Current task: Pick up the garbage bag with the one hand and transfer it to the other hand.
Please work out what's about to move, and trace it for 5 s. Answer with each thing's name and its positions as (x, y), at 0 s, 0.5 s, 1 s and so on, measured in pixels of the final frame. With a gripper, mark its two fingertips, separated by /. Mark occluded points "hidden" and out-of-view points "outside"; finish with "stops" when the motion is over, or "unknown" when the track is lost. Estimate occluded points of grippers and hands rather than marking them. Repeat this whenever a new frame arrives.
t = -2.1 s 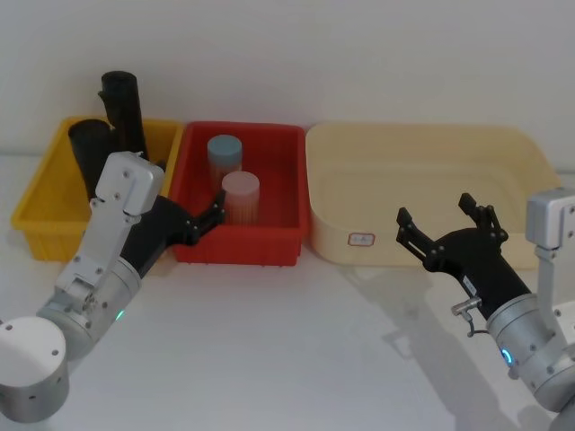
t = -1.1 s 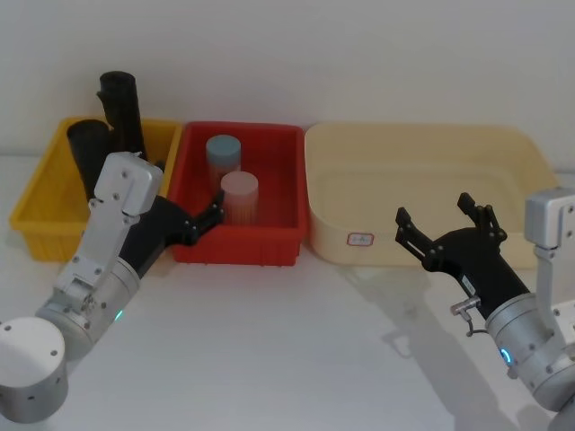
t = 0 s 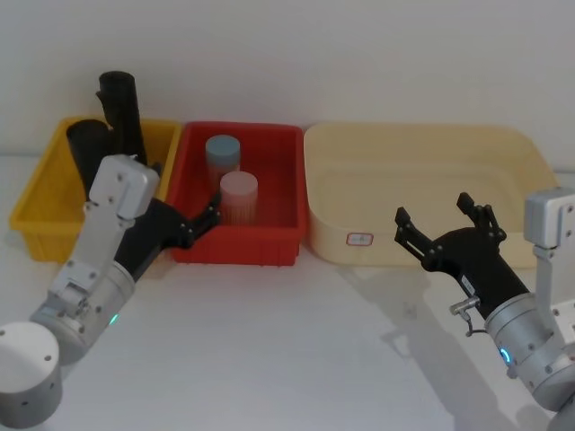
left gripper: (156, 166)/(218, 195) (120, 181)/(187, 208) (65, 187)/(133, 208) (26, 186)/(94, 202) (4, 182)/(71, 194) (6, 173)/(72, 185) (13, 167)/(77, 184) (28, 169)/(89, 195) (43, 160)/(102, 191) (57, 150)/(116, 183) (65, 146)/(116, 171)

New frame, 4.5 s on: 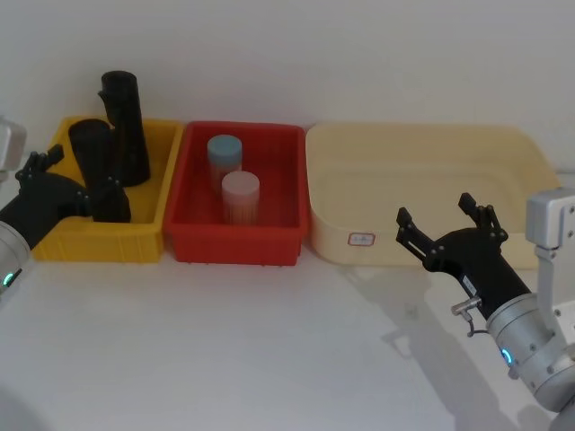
black garbage bag roll: (97, 171) (97, 171) (96, 170) (91, 168) (88, 161) (118, 129) (181, 110) (227, 122) (256, 129) (274, 133) (293, 138)
left gripper: (57, 150)/(116, 183) (65, 146)/(116, 171) (71, 144)/(116, 161) (64, 144)/(110, 159) (57, 135)/(103, 151) (79, 101)/(127, 122) (143, 82)/(190, 105) (193, 92)/(235, 114) (225, 98)/(264, 120) (244, 100)/(283, 125) (263, 102)/(301, 130)
right gripper: (402, 212)/(465, 198) (402, 212)/(465, 197) (401, 212)/(464, 197) (401, 212)/(464, 197) (401, 212)/(464, 197) (401, 212)/(464, 197) (401, 212)/(464, 197) (398, 210)/(461, 195) (384, 206)/(445, 187) (360, 210)/(417, 183) (336, 215)/(390, 180)

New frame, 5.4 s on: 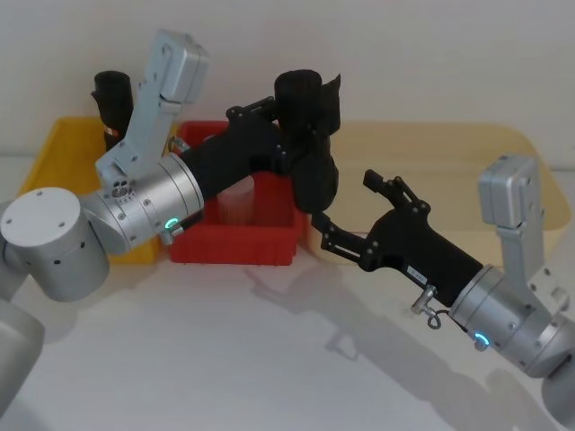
black garbage bag roll: (307, 141) (310, 140) (313, 140) (315, 140) (316, 140) (316, 140) (332, 133) (357, 122) (382, 118) (406, 141) (416, 187)
left gripper: (279, 104)/(316, 134) (282, 103)/(319, 133) (284, 102)/(322, 132) (287, 102)/(325, 132) (288, 102)/(326, 132) (288, 102)/(325, 132) (290, 99)/(330, 131) (293, 95)/(338, 130) (296, 91)/(345, 129) stops
right gripper: (316, 218)/(368, 177) (312, 217)/(363, 177) (307, 214)/(357, 174) (305, 200)/(355, 163) (297, 189)/(347, 154) (297, 182)/(335, 159) (311, 172)/(344, 156) (334, 160)/(367, 146) (358, 151)/(395, 137) (390, 150)/(440, 133) (412, 131)/(473, 123)

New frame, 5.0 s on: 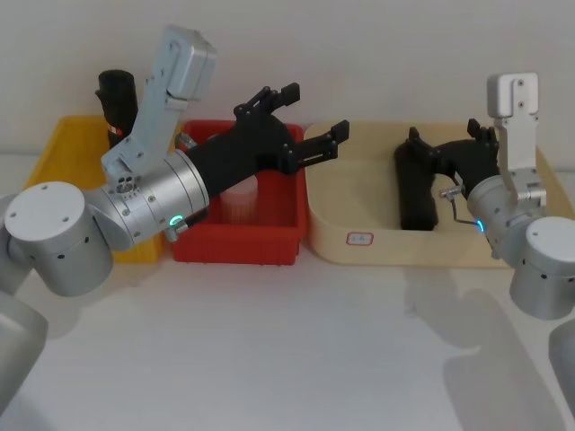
left gripper: (296, 91)/(345, 129) (287, 89)/(337, 126) (252, 80)/(307, 114) (196, 66)/(260, 96) (127, 57)/(200, 83) (48, 56)/(127, 76) (0, 61)/(65, 75) (0, 66)/(37, 77) (0, 66)/(28, 78) stops
right gripper: (412, 131)/(473, 123) (397, 113)/(459, 102) (362, 118)/(422, 102) (322, 138)/(377, 118) (290, 155)/(341, 130) (261, 171)/(310, 142) (235, 189)/(283, 156) (228, 203)/(272, 167) (249, 210)/(291, 175) (262, 197)/(305, 163) (271, 185)/(312, 154)

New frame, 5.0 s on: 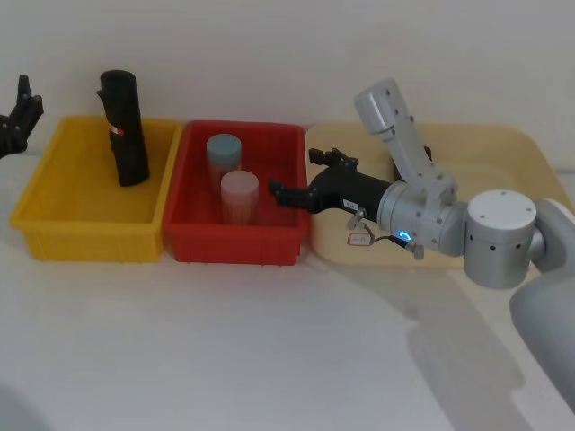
pink-lidded toothpick jar: (239, 198) (239, 198) (239, 198) (239, 198) (239, 198) (239, 198) (238, 197) (237, 195) (249, 179) (276, 146) (315, 130)
right gripper: (271, 185)/(312, 154) (261, 182)/(303, 150) (245, 189)/(284, 156) (237, 189)/(274, 154) (232, 189)/(267, 155) (230, 194)/(266, 160) (227, 194)/(260, 164) (223, 195)/(253, 168) (234, 179)/(263, 155) (261, 142)/(291, 121) (300, 125)/(332, 105)

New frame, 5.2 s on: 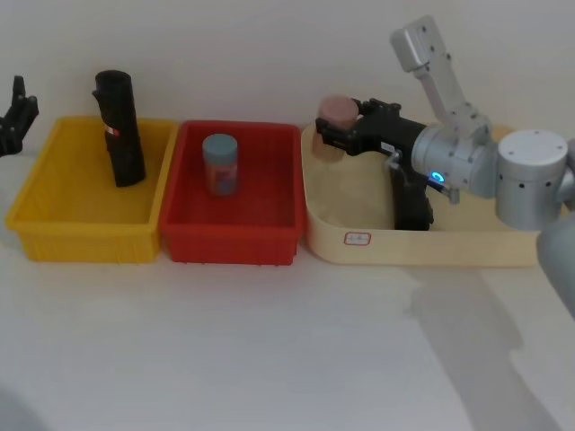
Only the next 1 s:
pink-lidded toothpick jar: (333, 128) (339, 192) (339, 192)
right gripper: (319, 124)/(352, 104) (331, 148)/(373, 122) (341, 141)/(389, 119)

